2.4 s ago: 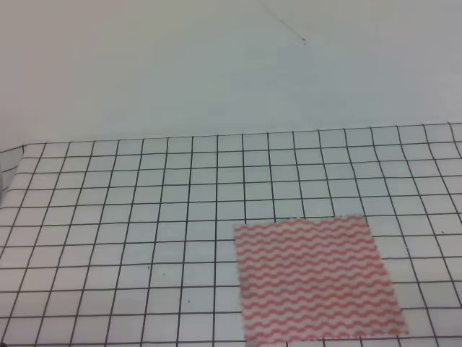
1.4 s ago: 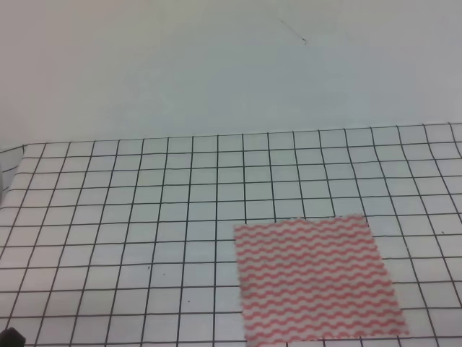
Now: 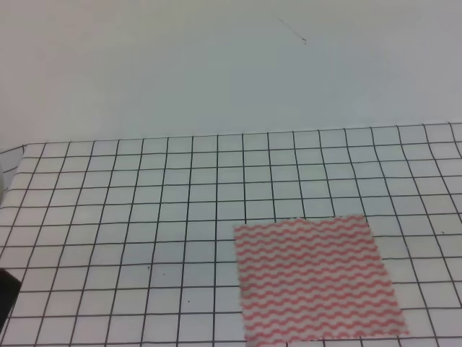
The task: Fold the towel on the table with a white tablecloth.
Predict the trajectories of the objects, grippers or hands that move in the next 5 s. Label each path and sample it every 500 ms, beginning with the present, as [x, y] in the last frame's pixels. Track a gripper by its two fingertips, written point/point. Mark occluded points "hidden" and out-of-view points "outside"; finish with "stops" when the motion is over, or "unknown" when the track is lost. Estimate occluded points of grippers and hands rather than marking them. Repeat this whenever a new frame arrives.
pink and white wavy-striped towel: [315, 280] [315, 280] [315, 280] [315, 280] [315, 280] [315, 280] [315, 280] [313, 280] [311, 279] [310, 278] [307, 267]
left gripper: [4, 270]/[19, 283] [82, 247]/[91, 265] [97, 257]/[105, 275] [113, 267]/[118, 285] [113, 267]/[118, 285] [115, 271]/[121, 289] [118, 273]/[123, 291] stops
right gripper: outside outside outside [408, 322]/[425, 336] [406, 313]/[423, 327] [385, 317]/[404, 327] [393, 325]/[411, 335] [391, 324]/[409, 333] [384, 317]/[402, 326] [388, 304]/[391, 312] [370, 260]/[373, 268]

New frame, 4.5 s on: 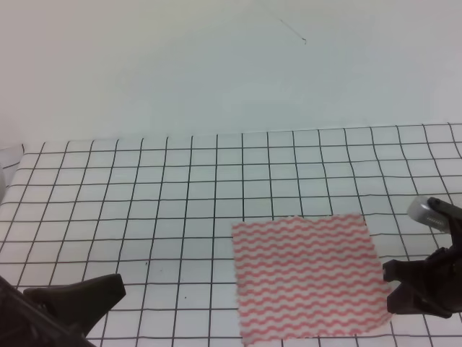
pink and white wavy-striped towel: [310, 278] [307, 267] [304, 257] [305, 252] [307, 247] stops
left gripper: [119, 275]/[125, 293] [119, 275]/[125, 294] [120, 276]/[126, 294] [120, 278]/[125, 296] [119, 280]/[124, 298] [121, 275]/[126, 293] [139, 252]/[142, 270] [186, 229]/[187, 244] [222, 222]/[220, 234] [238, 231]/[224, 244] [253, 240]/[235, 254]
right gripper: [388, 304]/[391, 312] [370, 260]/[373, 268] [353, 216]/[355, 224] [360, 211]/[366, 219] [367, 206]/[376, 214] [353, 207]/[360, 215] [319, 196]/[325, 205] [307, 194]/[313, 205] stops

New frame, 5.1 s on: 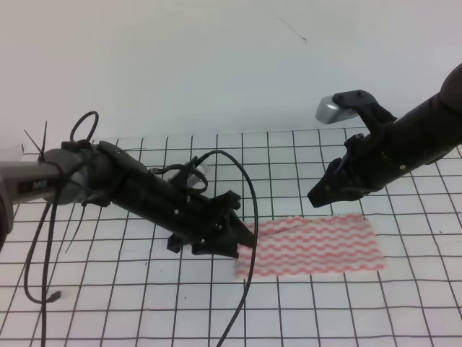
left gripper: [256, 242]/[238, 256] [254, 228]/[245, 237] [247, 220]/[243, 228] [238, 210]/[235, 219] [225, 177]/[221, 188] [215, 161]/[211, 173] [220, 163]/[217, 175] [220, 162]/[217, 174] [220, 162]/[217, 174] [220, 166]/[217, 178] [221, 166]/[217, 179]
right gripper: [308, 196]/[314, 207] [308, 197]/[313, 208] [308, 197]/[313, 208] [310, 196]/[316, 207] [344, 211]/[351, 221] [375, 245]/[388, 255] [362, 256]/[385, 266] [363, 260]/[380, 269] [365, 260]/[377, 268] [368, 255]/[381, 263] [367, 258]/[385, 267]

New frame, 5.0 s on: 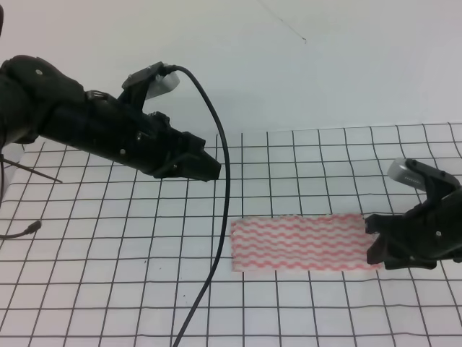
pink and white wavy-striped towel: [304, 243] [304, 243] [303, 243] [301, 243] [293, 243] [279, 240] [271, 243] stops
right gripper: [367, 258]/[385, 267] [362, 259]/[380, 268] [365, 262]/[375, 270] [360, 247]/[364, 255] [337, 235]/[339, 244] [290, 231]/[294, 241] [258, 247]/[263, 257] [255, 244]/[260, 254] [250, 248]/[255, 259] [247, 250]/[252, 261] [243, 256]/[248, 268]

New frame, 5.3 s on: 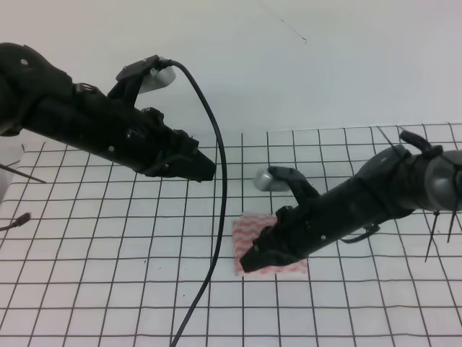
left gripper: [216, 166]/[212, 179] [216, 166]/[212, 179] [216, 166]/[212, 179] [216, 166]/[212, 179] [189, 134]/[186, 151] [107, 163]/[110, 182] [78, 213]/[83, 233] outside outside [0, 335]/[5, 342] [2, 343]/[8, 345]
right gripper: [240, 260]/[245, 272] [245, 245]/[251, 256] [261, 236]/[267, 247] [277, 227]/[283, 238] [309, 120]/[327, 153] outside outside outside outside outside outside

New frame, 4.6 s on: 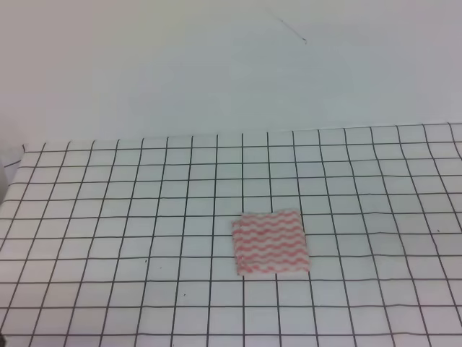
left gripper: [0, 335]/[5, 342] [2, 345]/[9, 346] stops

